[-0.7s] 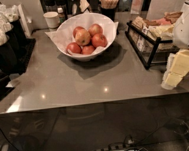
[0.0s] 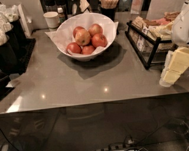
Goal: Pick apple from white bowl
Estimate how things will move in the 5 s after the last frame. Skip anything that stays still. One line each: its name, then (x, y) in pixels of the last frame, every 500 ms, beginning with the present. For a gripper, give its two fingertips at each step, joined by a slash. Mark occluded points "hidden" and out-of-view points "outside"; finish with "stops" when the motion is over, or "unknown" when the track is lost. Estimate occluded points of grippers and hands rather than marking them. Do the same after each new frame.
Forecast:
robot gripper: (165, 84)/(162, 31) (155, 67)/(154, 19) (146, 50)/(145, 7) (135, 48)/(134, 10) (124, 46)/(123, 13) (116, 45)/(115, 14) (110, 45)/(109, 16) (101, 47)/(98, 19) (94, 49)/(90, 23) (90, 49)/(86, 25) (87, 47)/(83, 26)

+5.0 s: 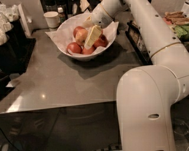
yellow-red apple: (83, 37) (83, 37) (83, 37) (83, 37) (83, 37) (83, 37) (83, 37) (84, 36) (85, 35) (85, 32) (85, 31)
robot gripper: (87, 47)/(83, 26) (86, 47)/(83, 26) (85, 46)/(83, 27) (85, 45)/(83, 27) (85, 45)/(84, 28) (85, 44)/(84, 29) (86, 43)/(85, 30) (86, 43)/(85, 30) (88, 42)/(84, 29) (88, 40)/(84, 27) (88, 39)/(84, 25)

